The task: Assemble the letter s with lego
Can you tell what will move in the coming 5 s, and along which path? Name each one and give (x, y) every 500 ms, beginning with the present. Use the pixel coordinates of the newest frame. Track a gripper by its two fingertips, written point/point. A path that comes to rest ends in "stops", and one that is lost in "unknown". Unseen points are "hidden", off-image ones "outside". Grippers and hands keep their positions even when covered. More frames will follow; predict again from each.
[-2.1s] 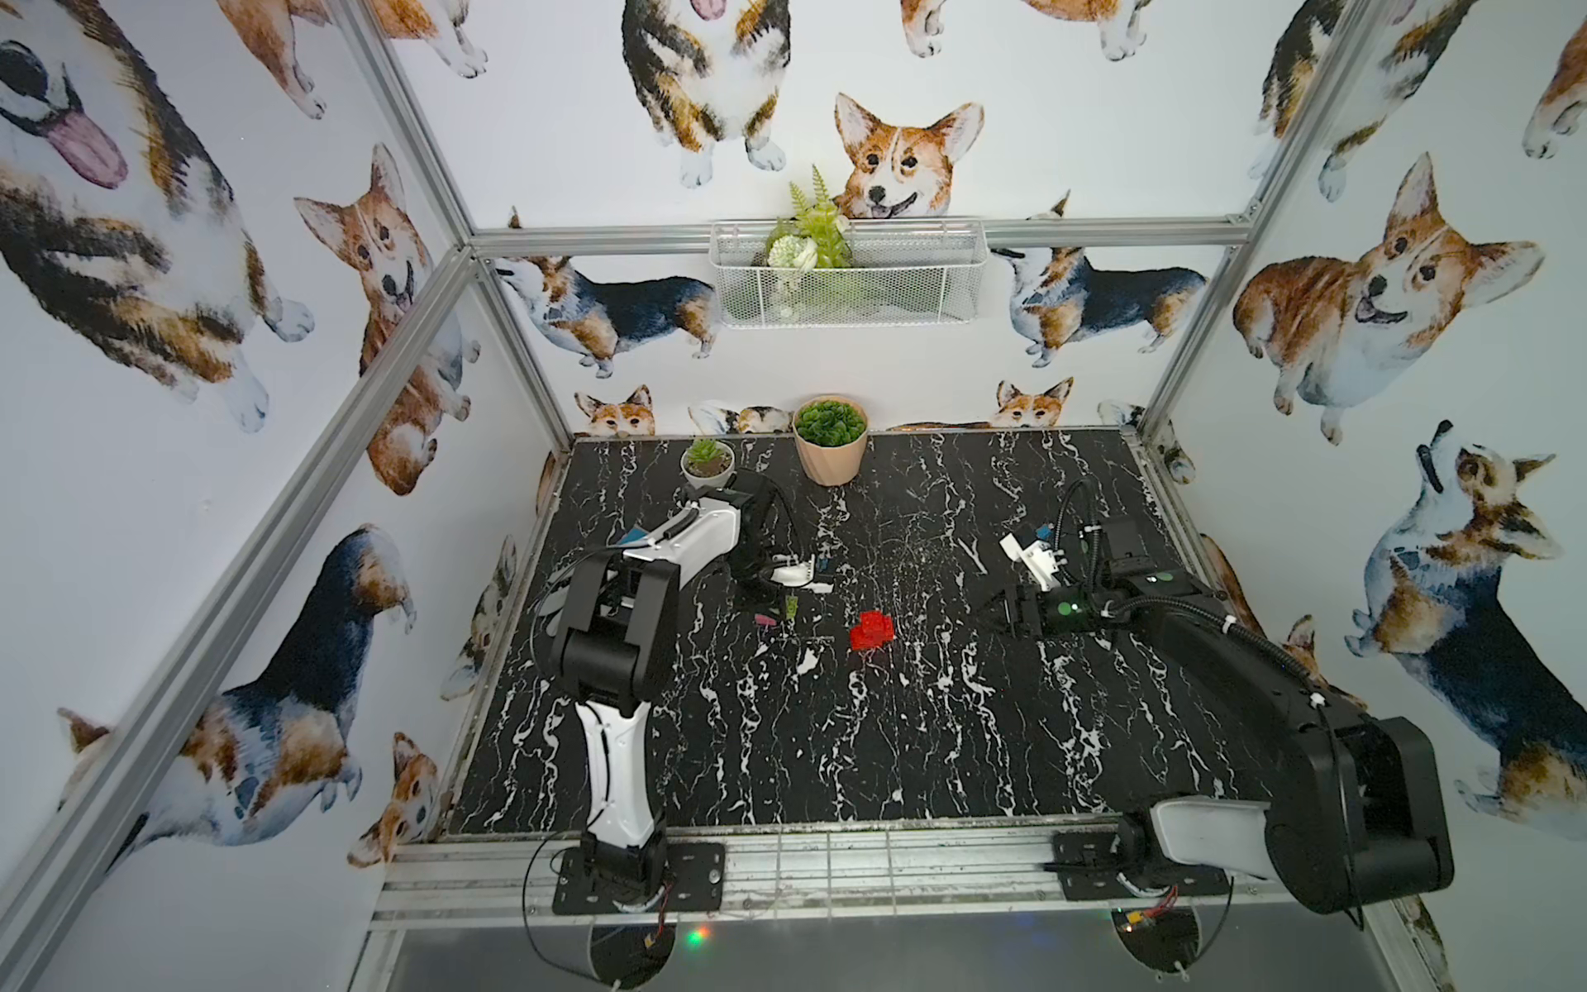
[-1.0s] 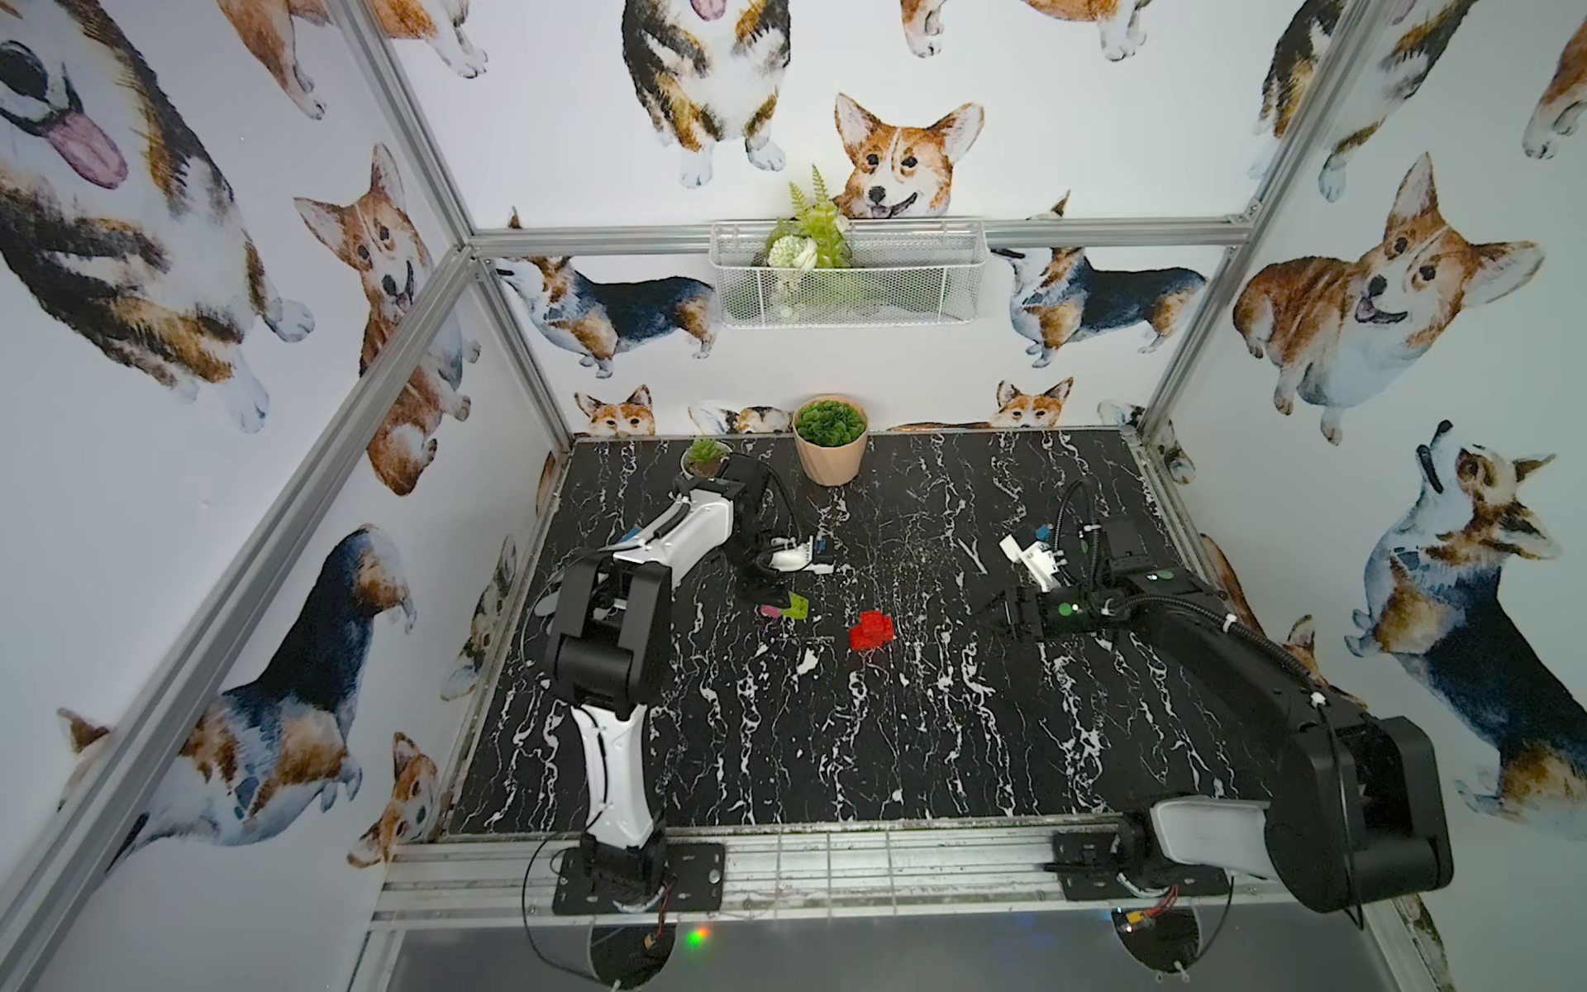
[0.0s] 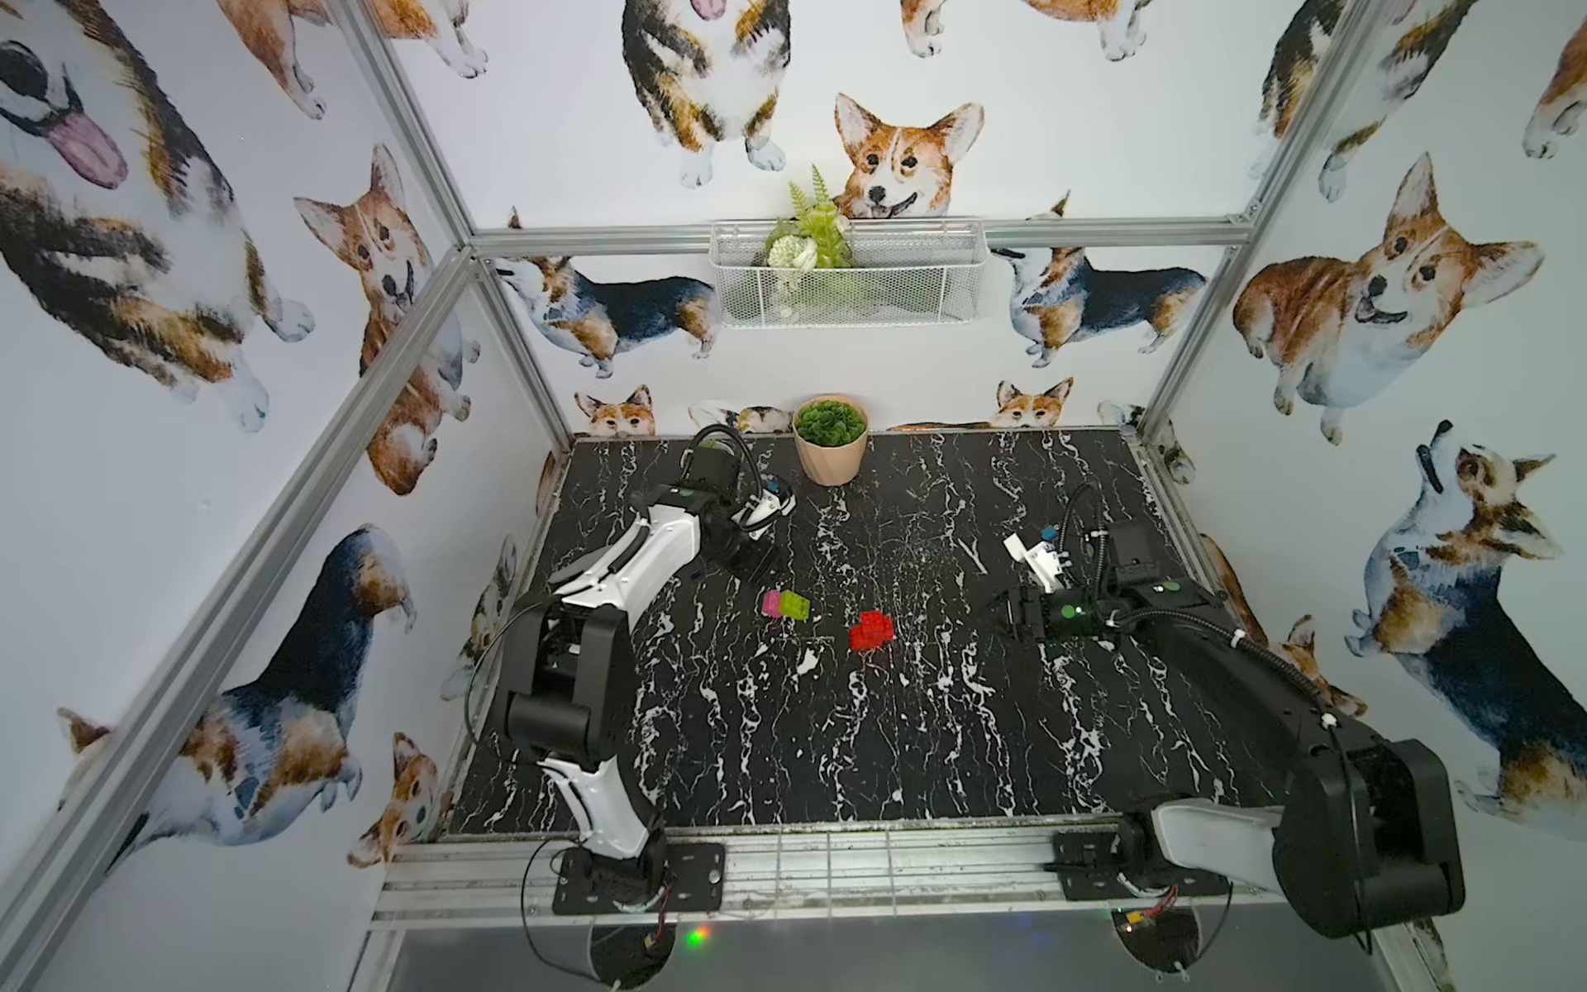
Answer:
lime green and pink lego piece: (786, 605) (786, 605) (786, 605) (786, 605) (786, 605) (790, 603) (805, 586) (834, 587) (859, 595) (870, 608) (873, 610)
left gripper: (749, 580)/(764, 556) (759, 595)/(764, 570) (766, 613)/(771, 588) (771, 615)/(776, 593) (774, 613)/(776, 598) (777, 611)/(779, 596) (791, 598)/(791, 583) (819, 599)/(818, 586) (844, 608)/(842, 595) (856, 622)/(853, 610) (858, 625)/(856, 613)
right gripper: (979, 627)/(979, 603) (969, 630)/(969, 605) (942, 635)/(942, 610) (932, 635)/(932, 613) (930, 635)/(930, 610) (916, 635)/(916, 613) (901, 633)/(901, 611) (891, 630)/(892, 609) stops

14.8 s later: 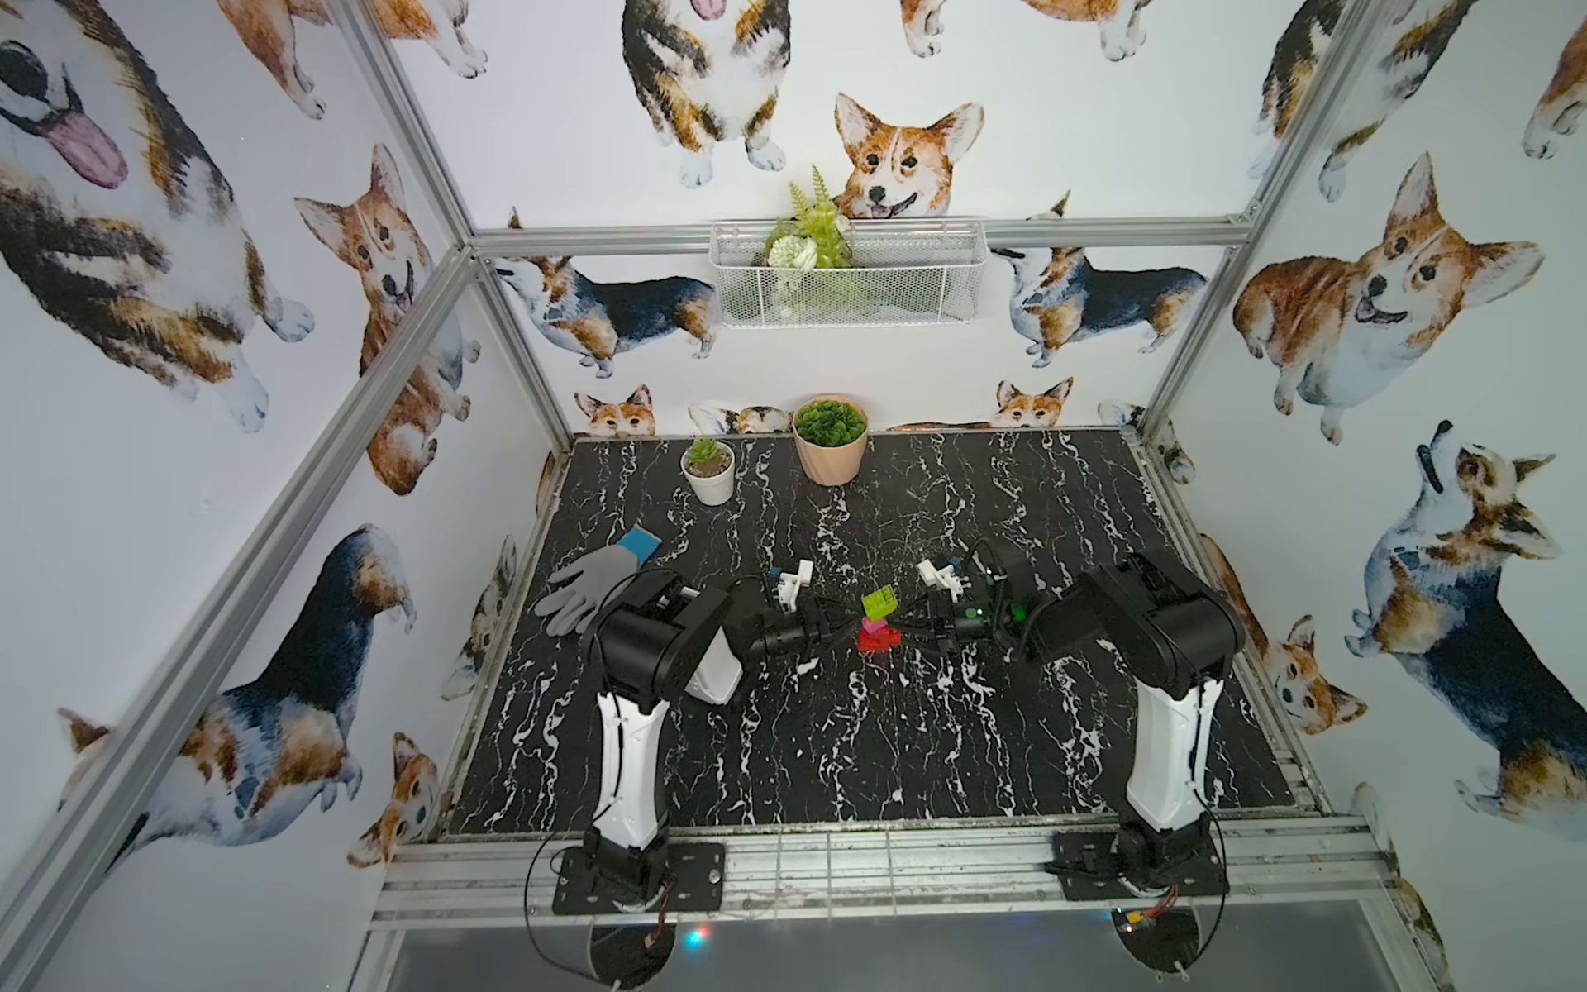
lime green and pink lego piece: (878, 610) (880, 608) (875, 599) (872, 594) (875, 598) (873, 597) (869, 595) (868, 595) (868, 595) (860, 565) (860, 568)
left gripper: (865, 630)/(863, 618) (868, 627)/(865, 615) (869, 625)/(865, 611) (867, 618)/(862, 601) (856, 603)/(854, 582) (838, 594)/(840, 571) (795, 586)/(794, 563) (764, 597)/(761, 572) (764, 600)/(761, 575) (779, 598)/(776, 575) (779, 588)/(776, 565)
right gripper: (895, 632)/(895, 620) (895, 632)/(895, 620) (895, 632)/(895, 620) (896, 633)/(896, 619) (901, 632)/(901, 611) (904, 610)/(905, 590) (897, 590)/(896, 575) (887, 602)/(881, 588) (885, 608)/(875, 595) (875, 588)/(868, 573) (868, 590)/(863, 575)

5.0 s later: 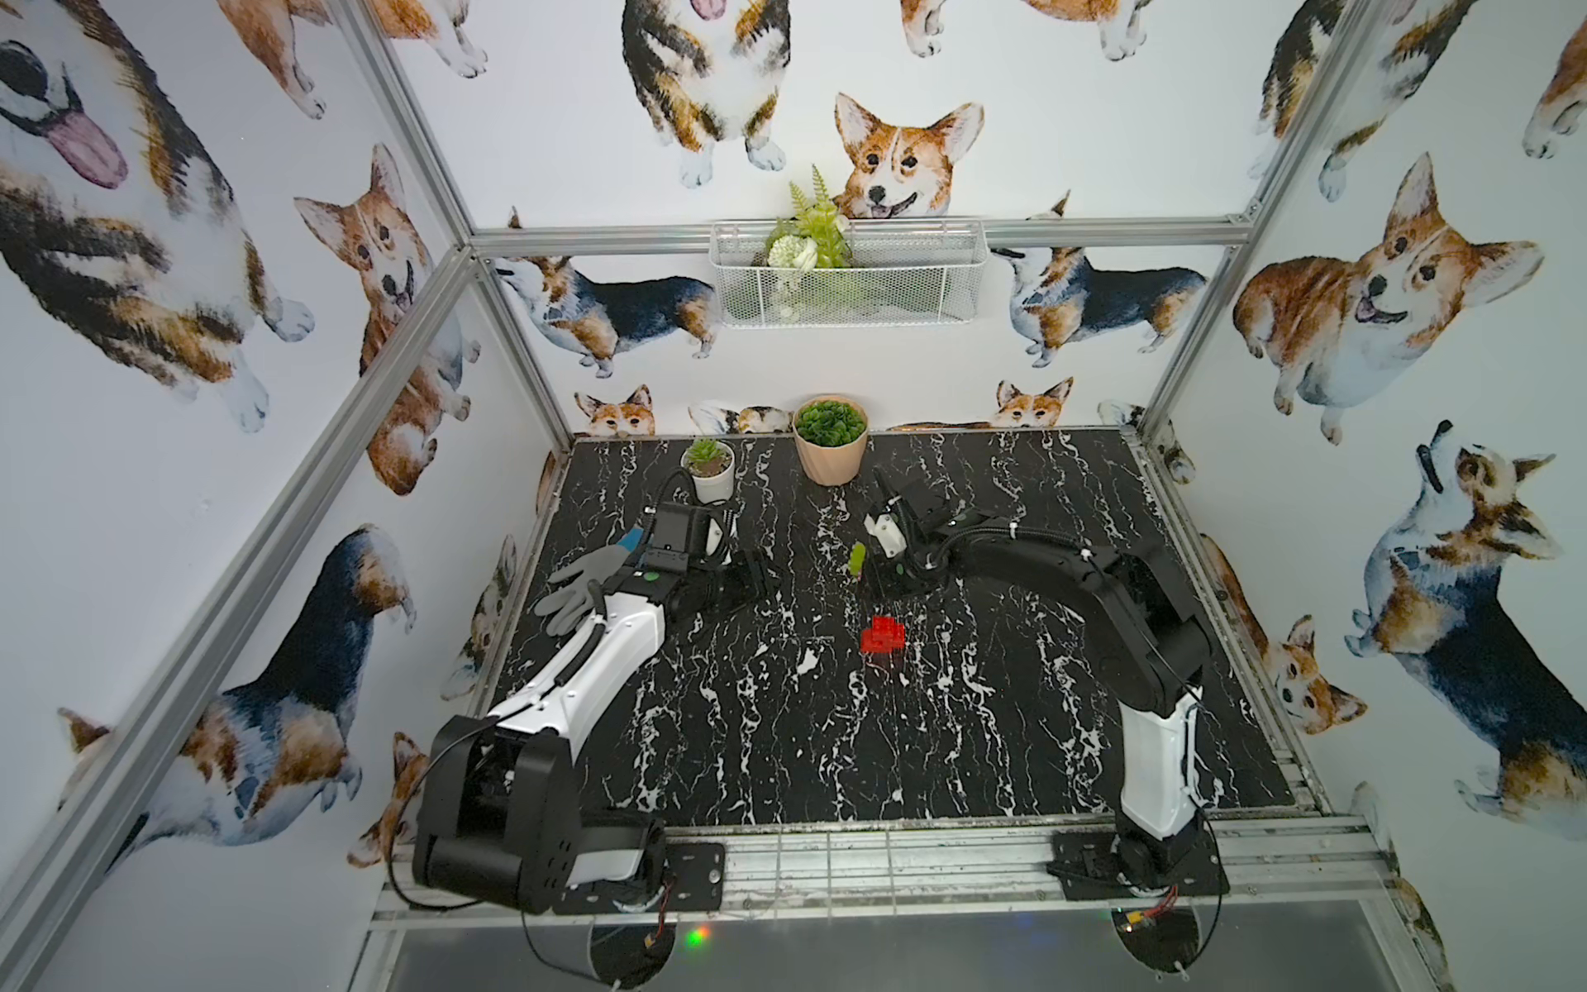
lime green and pink lego piece: (860, 568) (860, 567) (857, 565) (854, 565) (853, 565) (849, 561) (839, 552) stops
left gripper: (779, 588)/(776, 565) (779, 591)/(776, 569) (779, 596)/(777, 573) (781, 597)/(778, 575) (783, 598)/(781, 575) (791, 591)/(788, 569) (813, 570)/(808, 548) (827, 553)/(819, 531) stops
right gripper: (868, 590)/(863, 575) (865, 587)/(860, 573) (865, 585)/(858, 573) (863, 585)/(856, 573) (863, 585)/(856, 573) (860, 581)/(854, 569) (846, 574)/(844, 559) stops

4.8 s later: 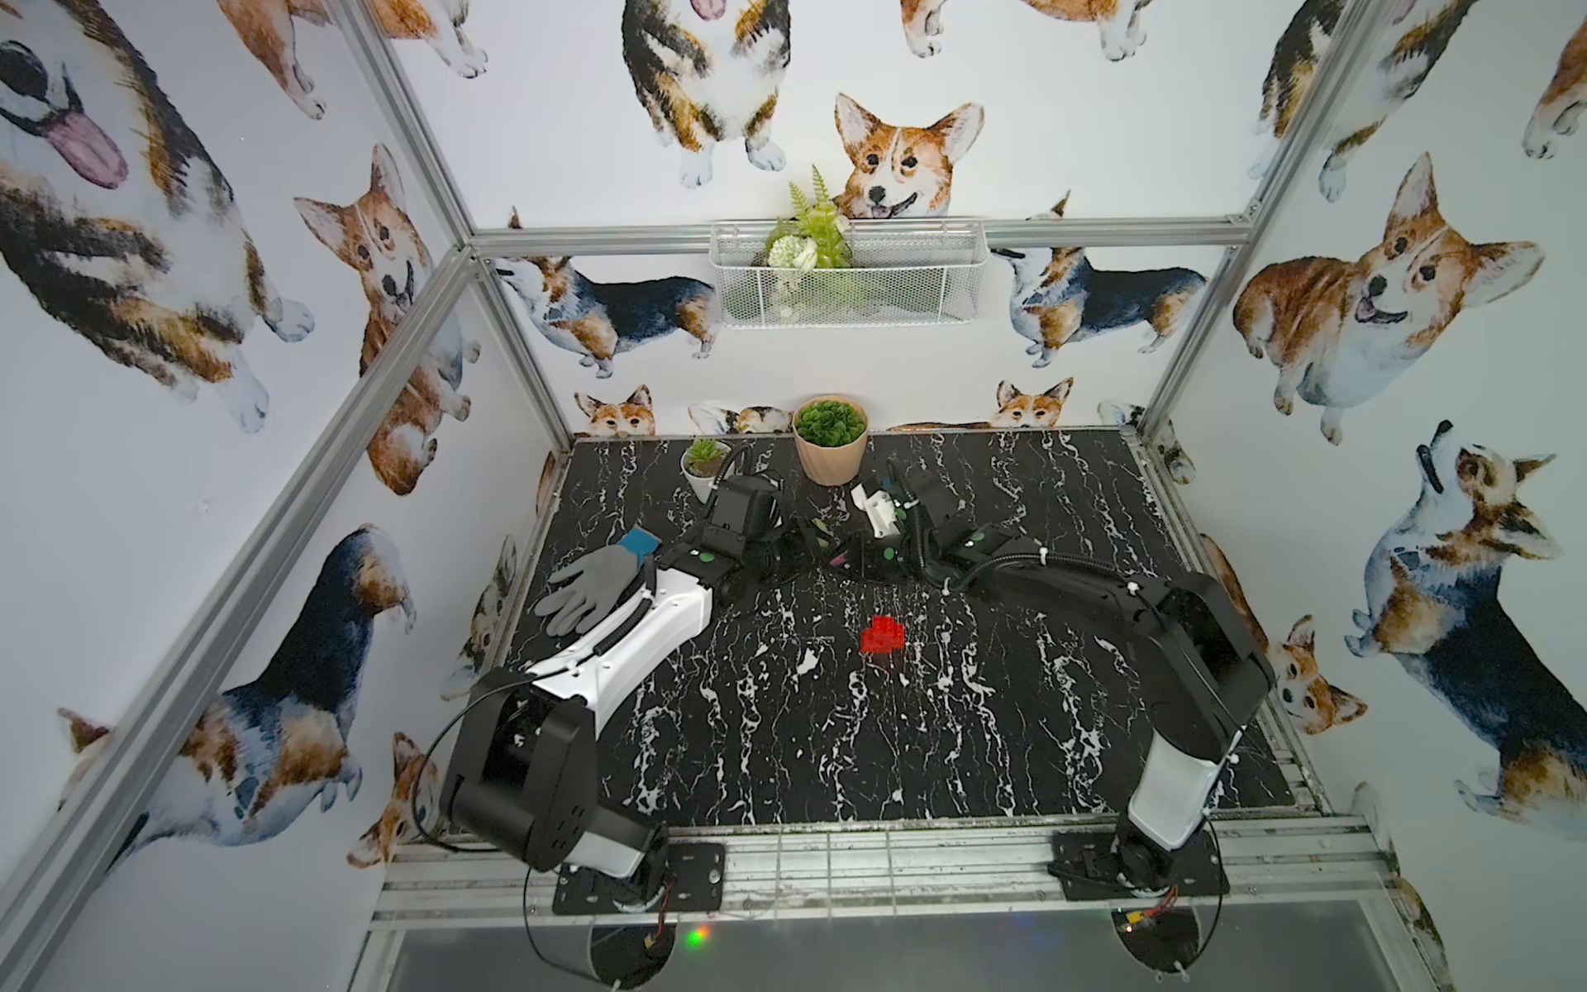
lime green and pink lego piece: (831, 546) (831, 543) (827, 534) (830, 551) (849, 590) (867, 614) (878, 616) stops
left gripper: (833, 548)/(826, 531) (831, 543)/(826, 528) (827, 536)/(822, 523) (824, 560)/(825, 543) (835, 606)/(838, 590) (850, 627)/(853, 612) (861, 628)/(863, 613) stops
right gripper: (836, 573)/(838, 551) (838, 573)/(841, 546) (847, 580)/(849, 553) (883, 607)/(885, 582) (894, 635)/(895, 612) stops

